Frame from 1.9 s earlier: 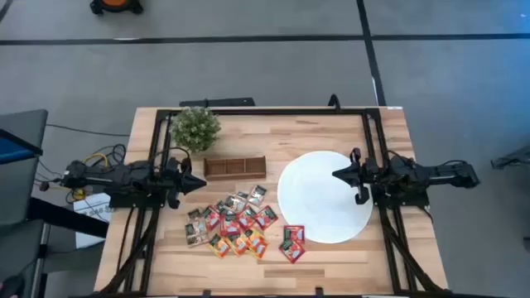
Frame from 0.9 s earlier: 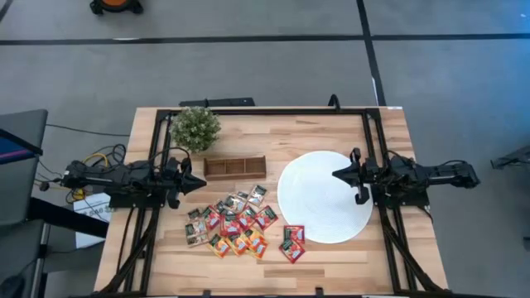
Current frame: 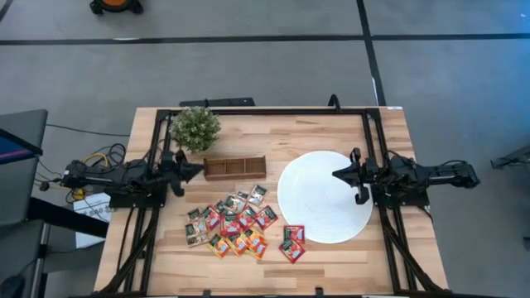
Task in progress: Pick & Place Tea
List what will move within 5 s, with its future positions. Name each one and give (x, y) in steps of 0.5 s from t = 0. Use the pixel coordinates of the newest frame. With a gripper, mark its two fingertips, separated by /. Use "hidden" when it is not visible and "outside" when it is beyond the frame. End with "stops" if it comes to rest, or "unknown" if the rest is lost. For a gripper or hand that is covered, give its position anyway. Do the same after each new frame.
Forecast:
wooden compartment box: (235, 168) (235, 168) (235, 168) (235, 168) (235, 168) (236, 168) (245, 171) (285, 185) (304, 192) stops
robot's left gripper: (205, 165)/(205, 165) (217, 166)/(217, 166) (244, 155)/(246, 162) (254, 149)/(254, 158) (253, 155)/(253, 162) (253, 158)/(253, 160) (262, 156)/(262, 157) (306, 171)/(306, 172) (321, 179)/(321, 180) (324, 184)/(324, 185) (325, 185)/(325, 186)

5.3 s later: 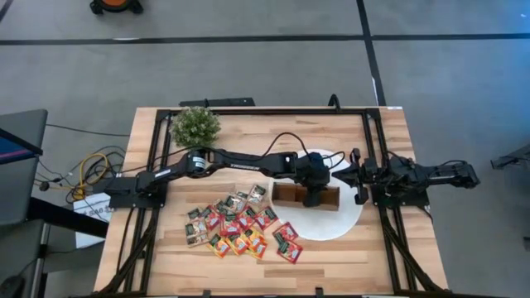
wooden compartment box: (306, 196) (311, 198) (312, 198) (312, 198) (312, 198) (317, 197) (318, 197) (316, 196) (311, 191) (303, 184) (299, 174)
white round plate: (316, 195) (319, 195) (320, 195) (320, 195) (320, 195) (320, 195) (320, 195) (318, 194) (315, 191) (309, 184) (304, 173)
robot's left gripper: (326, 188)/(326, 189) (331, 184)/(331, 190) (311, 180)/(311, 184) (266, 181)/(266, 181) (268, 193)/(268, 193) (283, 197)/(283, 197) (275, 190)/(275, 190) (274, 188)/(274, 188) (270, 176)/(270, 176) (265, 166)/(265, 166) (258, 165)/(258, 165)
robot's right gripper: (332, 174)/(332, 174) (332, 174)/(332, 174) (332, 174)/(332, 174) (332, 174)/(332, 174) (332, 174)/(332, 174) (332, 174)/(332, 174) (332, 174)/(332, 174) (337, 169)/(337, 169) (321, 166)/(321, 166) (314, 161)/(314, 161) (304, 149)/(304, 149)

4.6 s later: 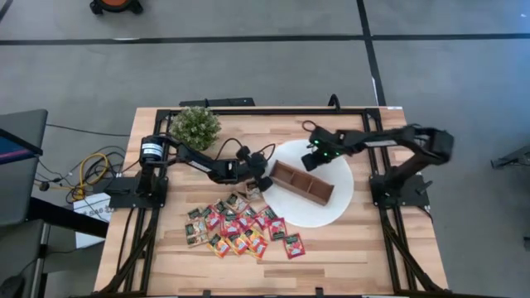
wooden compartment box: (301, 183) (299, 171) stops
white round plate: (307, 183) (303, 171) stops
robot's left gripper: (263, 165)/(263, 165) (258, 165)/(258, 165) (242, 163)/(242, 163) (240, 211)/(240, 211) (241, 221)/(241, 221) (241, 224)/(241, 224) (242, 224)/(242, 224) (244, 229)/(244, 229) (250, 238)/(250, 238) (274, 261)/(274, 261) (284, 250)/(284, 250)
robot's right gripper: (313, 161)/(313, 161) (303, 146)/(303, 146) (303, 133)/(303, 133) (291, 233)/(291, 233) (287, 245)/(288, 238) (294, 242)/(294, 234) (296, 239)/(296, 238) (295, 239)/(295, 239) (298, 234)/(298, 233) (296, 249)/(301, 242) (292, 245)/(296, 241)

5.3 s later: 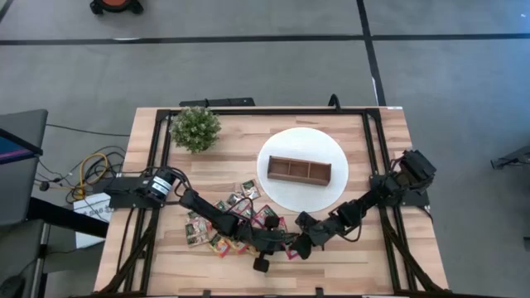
red tea bag: (292, 247) (294, 242) (288, 235) (282, 228) (276, 215) (276, 184) (277, 166) (277, 165) (278, 163) stops
robot's left gripper: (284, 247)/(284, 247) (274, 236)/(274, 236) (279, 224)/(278, 233) (281, 222)/(280, 228) (279, 209)/(279, 209) (280, 165)/(280, 165) (279, 161)/(279, 161) (278, 159)/(278, 159) (279, 160)/(279, 160) (278, 154)/(279, 158) (275, 144)/(276, 151)
robot's right gripper: (290, 247)/(293, 243) (295, 242)/(295, 242) (285, 232)/(285, 232) (282, 229)/(282, 228) (292, 222)/(294, 218) (295, 225)/(298, 219) stops

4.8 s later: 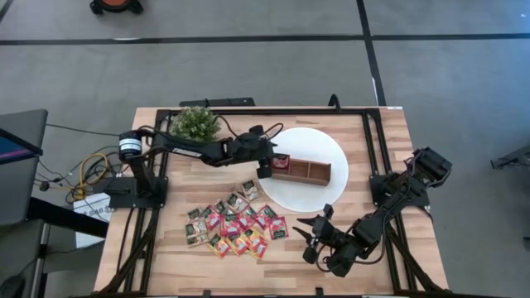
silver tea bag: (250, 190) (250, 190) (250, 190) (250, 190) (251, 190) (254, 193) (263, 201) (266, 210) hidden hidden (297, 163)
robot's left gripper: (277, 145)/(279, 153) (254, 167)/(254, 173) (230, 183)/(233, 189) (237, 178)/(242, 185) (244, 186)/(248, 191) (247, 191)/(247, 191) (260, 199)/(260, 199) (259, 208)/(259, 208) (259, 208)/(259, 208) (240, 187)/(243, 195) (234, 204)/(236, 213)
robot's right gripper: (294, 227)/(297, 220) (292, 227)/(295, 220) (273, 232)/(275, 225) (269, 235)/(271, 229) (269, 236)/(271, 229) (269, 236)/(271, 229) (278, 223)/(281, 216) (269, 211)/(272, 202) (265, 208)/(266, 207) (297, 175)/(297, 175) (299, 157)/(299, 157)

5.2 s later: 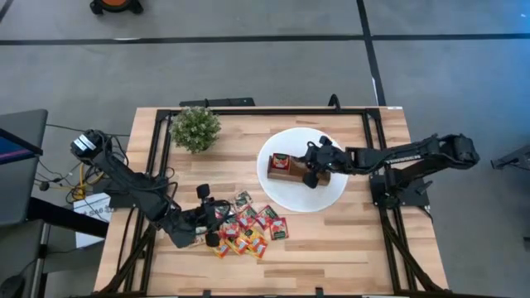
yellow tea bag: (253, 238) (253, 238) (253, 238) (253, 238) (253, 238) (253, 238) (252, 238) (250, 238) (251, 238) (256, 240) (267, 243)
robot's left gripper: (233, 205)/(234, 214) (232, 207)/(234, 216) (231, 210)/(233, 220) (225, 218)/(226, 228) (227, 239)/(225, 247) (237, 246)/(236, 250) (242, 246)/(242, 247) (241, 256)/(241, 257) (245, 245)/(245, 246) (240, 244)/(240, 246) (241, 231)/(241, 232)
robot's right gripper: (299, 160)/(299, 160) (296, 162)/(298, 159) (288, 180)/(291, 171) (260, 248)/(260, 241) (252, 243)/(257, 232) (258, 240)/(263, 233) (259, 239)/(263, 233) (254, 243)/(258, 239) (253, 241)/(254, 240) (263, 241)/(263, 241) (281, 228)/(281, 228)

